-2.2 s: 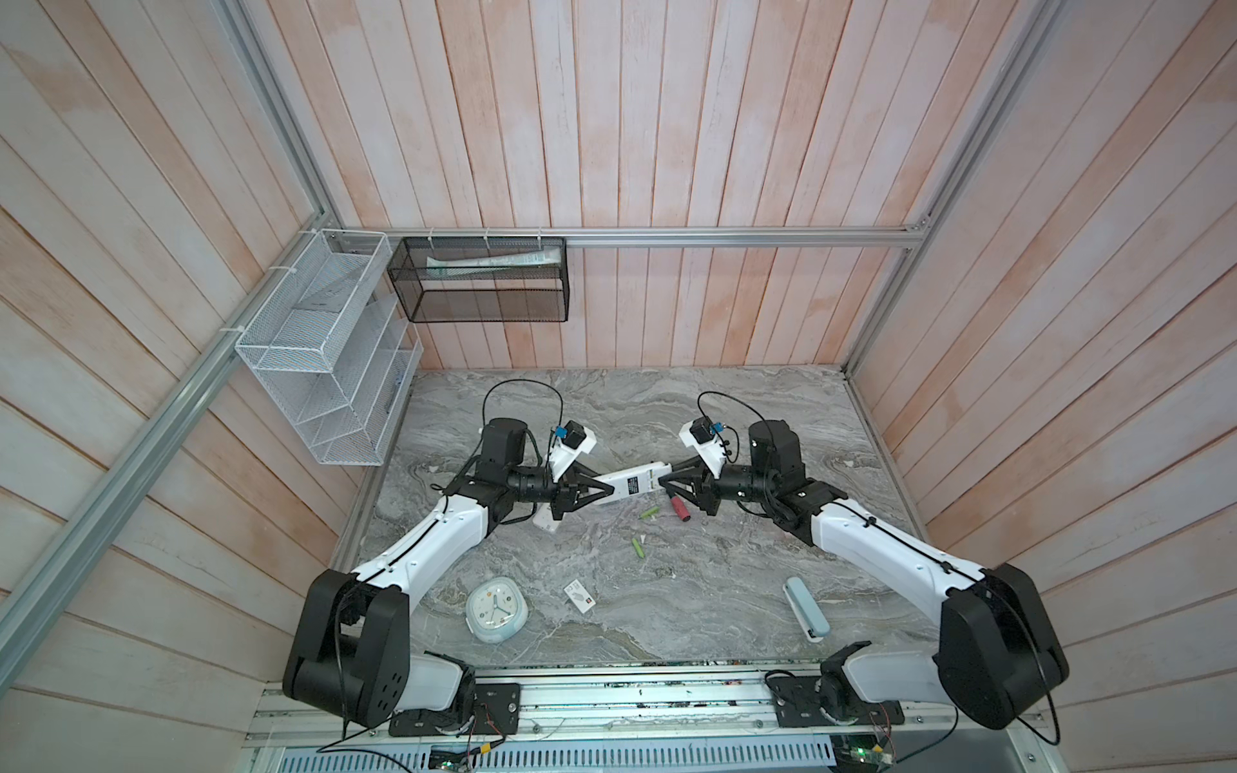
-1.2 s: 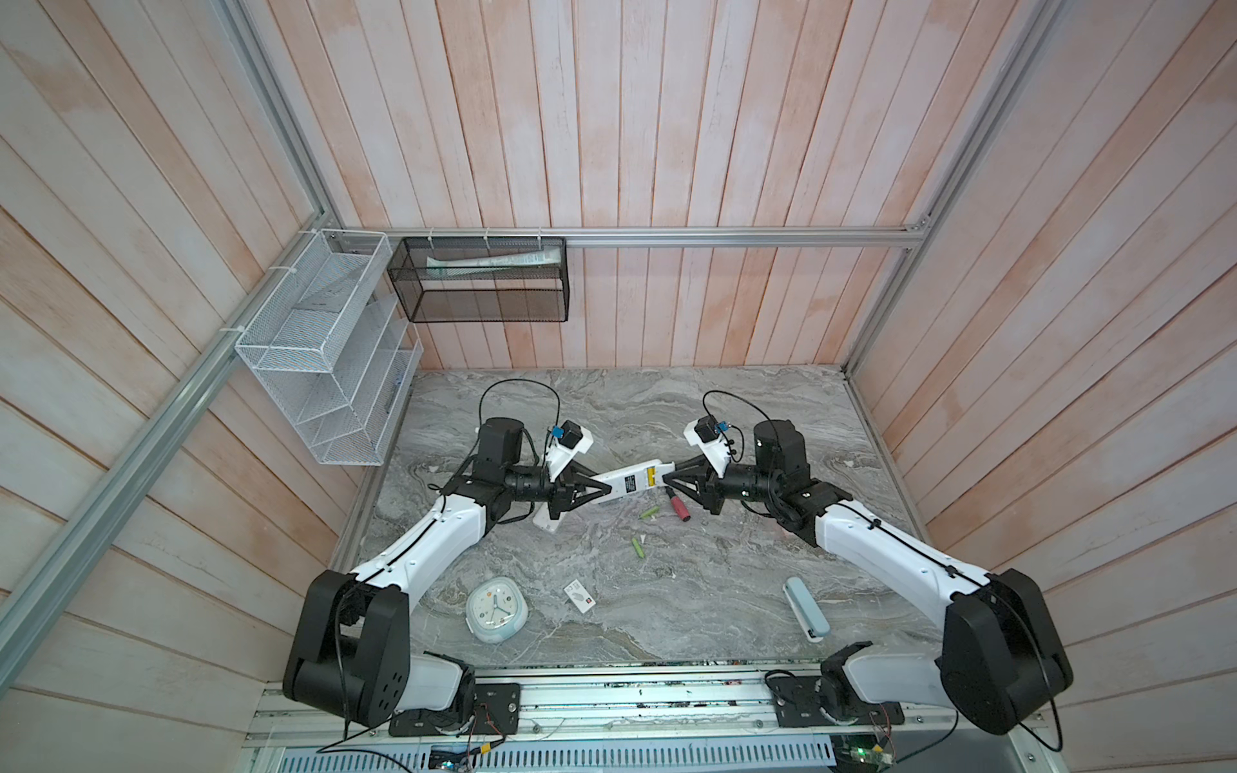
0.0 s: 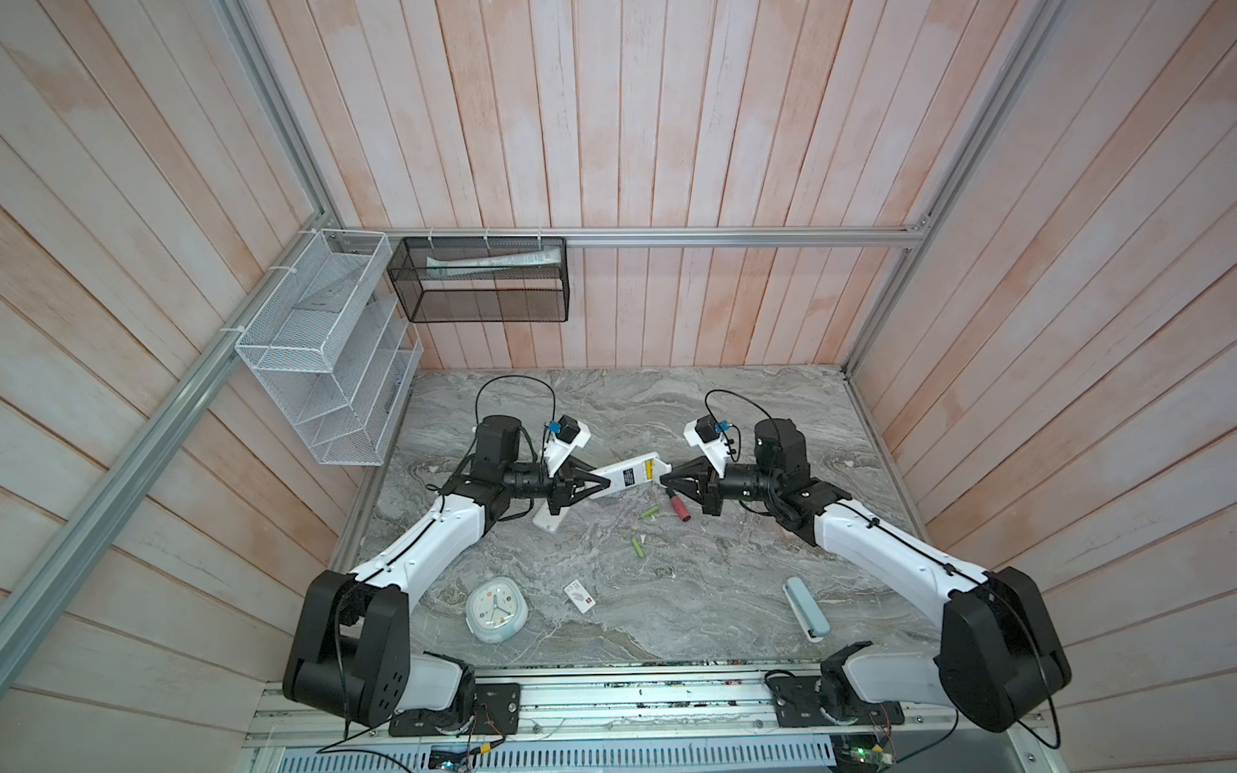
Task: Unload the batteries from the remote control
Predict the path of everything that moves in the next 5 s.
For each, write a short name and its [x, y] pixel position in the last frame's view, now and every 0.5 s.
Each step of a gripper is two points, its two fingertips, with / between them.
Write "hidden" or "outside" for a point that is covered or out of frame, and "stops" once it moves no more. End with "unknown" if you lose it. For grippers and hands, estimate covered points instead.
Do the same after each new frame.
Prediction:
white remote control: [622, 475] [620, 473] [613, 473] [611, 487] [617, 491] [618, 492] [617, 496] [617, 500] [619, 502] stops
white battery cover: [665, 468] [663, 470] [677, 466] [723, 485] hidden hidden hidden hidden hidden hidden hidden
left gripper: [611, 483]/[603, 475] [609, 483]/[601, 473] [603, 481]/[595, 473] [601, 494]/[594, 485] [607, 499]/[600, 489] [608, 500]/[601, 490] [608, 504]/[600, 494] [607, 507]/[599, 498] stops
right gripper: [659, 479]/[667, 473] [657, 481]/[665, 473] [673, 477]/[680, 472] [716, 498]/[726, 493] [720, 507]/[728, 503] [712, 504]/[722, 500] [701, 485]/[713, 489] [675, 500]/[691, 482] [652, 520]/[662, 482] [637, 523]/[635, 485] [632, 521]/[627, 491]

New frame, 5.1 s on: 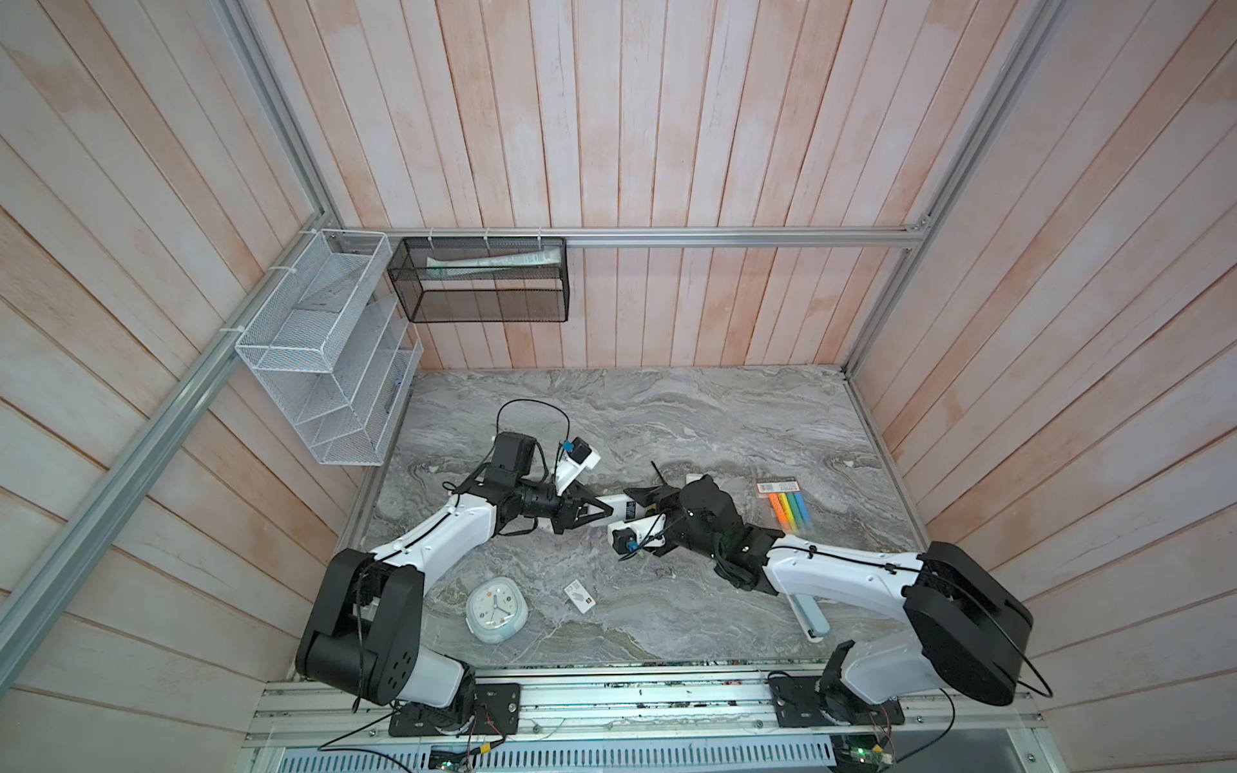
white remote control: [626, 506] [628, 512] [634, 535] [639, 567] [637, 580] [635, 574] [631, 566] [627, 557] [622, 544] stops
left gripper: [615, 512]/[607, 501] [615, 510]/[601, 490] [598, 498]/[591, 464] [566, 484]/[581, 447] [557, 484]/[571, 443] stops
right gripper: [632, 520]/[626, 493] [634, 526]/[628, 497] [639, 551]/[636, 519] [644, 583]/[644, 551] [642, 595]/[643, 564] [638, 590]/[641, 559] [631, 581]/[639, 552] [624, 572]/[637, 545] [613, 555]/[633, 534] [621, 537]/[638, 516] [655, 518]/[653, 491]

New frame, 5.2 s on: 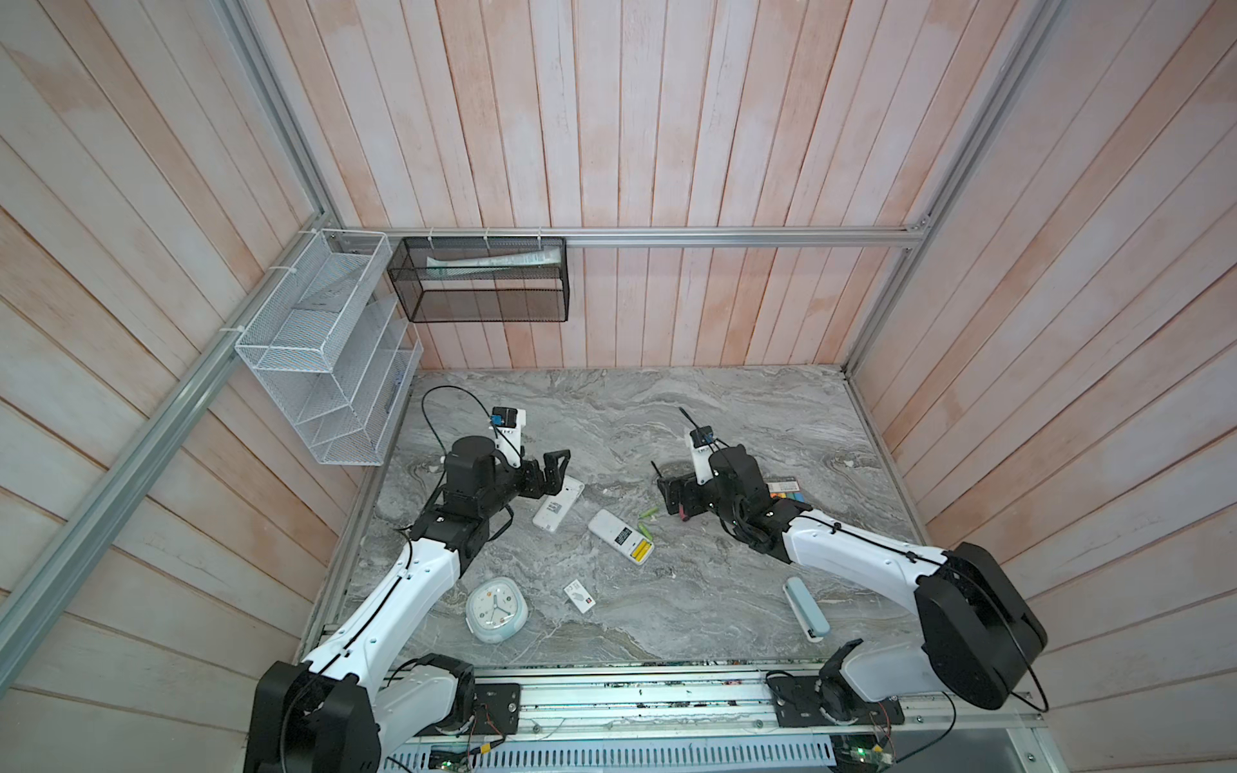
red-handled screwdriver: [671, 493] [671, 493] [670, 493] [669, 493] [668, 486] [657, 488] [646, 504] [644, 506] [640, 516] stops
left gripper: [559, 489]/[570, 450] [564, 494]/[574, 459] [569, 499]/[578, 466] [570, 500]/[581, 469] [573, 509]/[588, 475] [596, 524]/[593, 474] [617, 531]/[609, 483] [617, 531]/[611, 483] [613, 531]/[609, 487] [609, 545]/[611, 508] [605, 549]/[611, 508]
right gripper: [669, 510]/[659, 481] [678, 517]/[668, 490] [685, 521]/[676, 498] [681, 518]/[683, 502] [680, 510]/[687, 499] [675, 512]/[681, 502] [665, 526]/[671, 514] [661, 528]/[669, 516] stops

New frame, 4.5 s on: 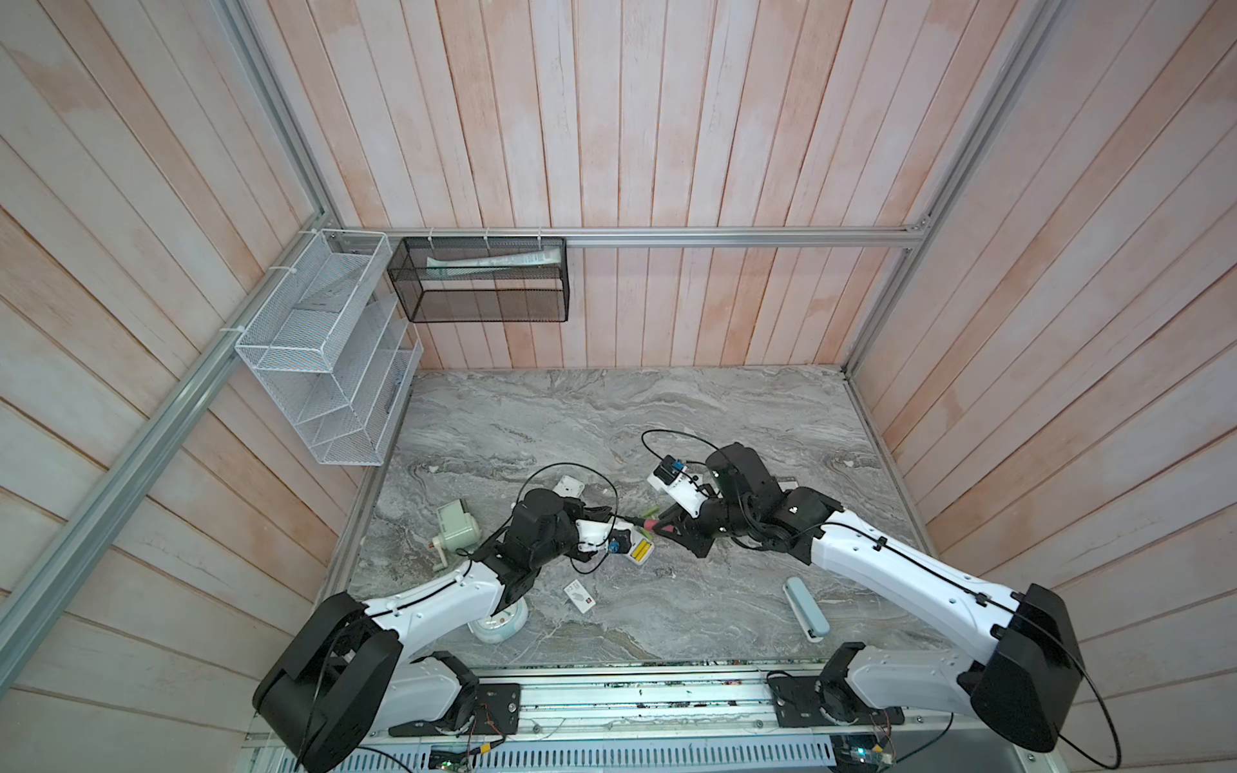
red-handled screwdriver: [636, 520] [640, 518] [640, 524] [640, 524] [640, 524] [647, 517] [665, 506] [690, 491] stops
left gripper: [609, 545]/[611, 508] [605, 549]/[611, 508] [613, 555]/[613, 514] [613, 555]/[613, 514] [613, 555]/[613, 514] [616, 542]/[602, 493] [621, 503]/[570, 450] [634, 531]/[605, 508] [638, 547]/[605, 530] [634, 539]/[605, 528] [636, 528]/[607, 533]
right gripper: [653, 531]/[661, 518] [653, 531]/[663, 518] [661, 531]/[665, 520] [659, 532]/[663, 520] [657, 533]/[662, 520] [663, 529]/[669, 516] [682, 522]/[688, 510] [702, 512]/[711, 502] stops

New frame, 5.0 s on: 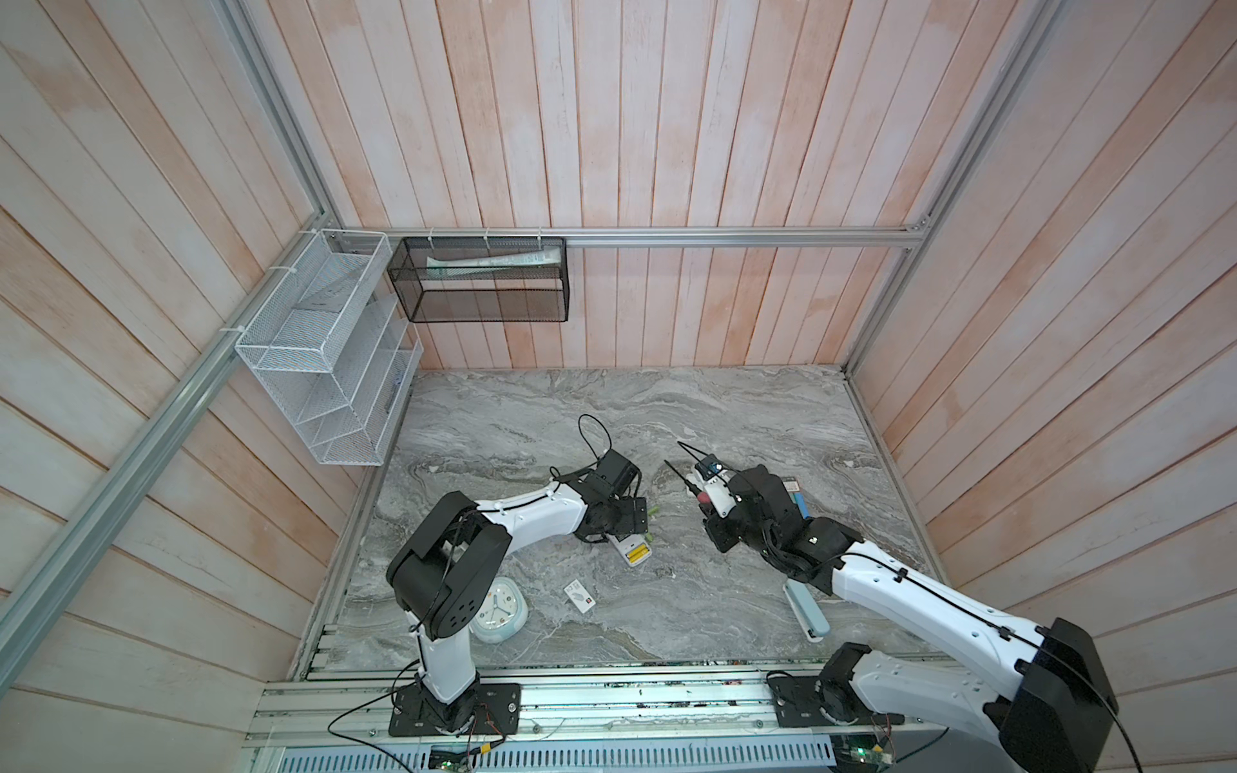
red-handled screwdriver: [692, 487] [692, 487] [692, 487] [693, 490] [694, 500] [660, 533] [638, 558] [644, 555] [644, 555] hidden hidden
right gripper: [702, 508]/[711, 499] [702, 508]/[711, 499] [702, 508]/[711, 499] [703, 510]/[713, 500] [710, 523]/[718, 511] [688, 549]/[691, 536] [673, 568]/[673, 555] [671, 566]/[671, 553] [671, 566]/[671, 553] [661, 563]/[661, 550] [653, 561]/[653, 547]

